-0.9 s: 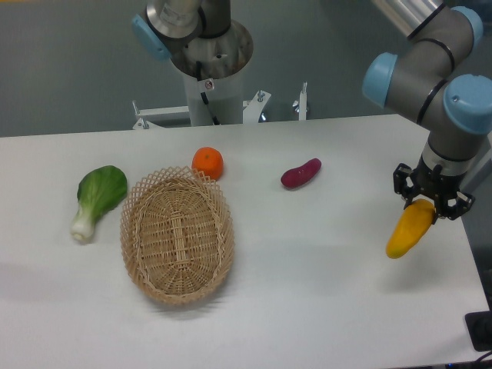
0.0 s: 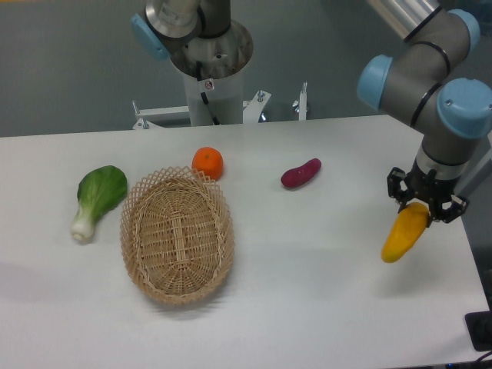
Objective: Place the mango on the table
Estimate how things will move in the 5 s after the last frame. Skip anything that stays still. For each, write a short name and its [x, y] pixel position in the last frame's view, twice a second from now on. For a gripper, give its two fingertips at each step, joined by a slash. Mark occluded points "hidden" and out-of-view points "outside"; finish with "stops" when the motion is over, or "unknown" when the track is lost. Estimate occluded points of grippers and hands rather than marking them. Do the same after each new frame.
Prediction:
yellow mango: [405, 232] [366, 253] [324, 272] [305, 276] [301, 276] [305, 280] stops
gripper: [418, 217]/[412, 215] [381, 236]/[375, 233] [327, 255]/[321, 252] [316, 258]/[309, 255] [319, 259]/[301, 252] [329, 263]/[297, 250] [356, 261]/[315, 245] [397, 243]/[355, 224] [434, 232]/[391, 211] [451, 229]/[408, 204] [449, 228]/[408, 204]

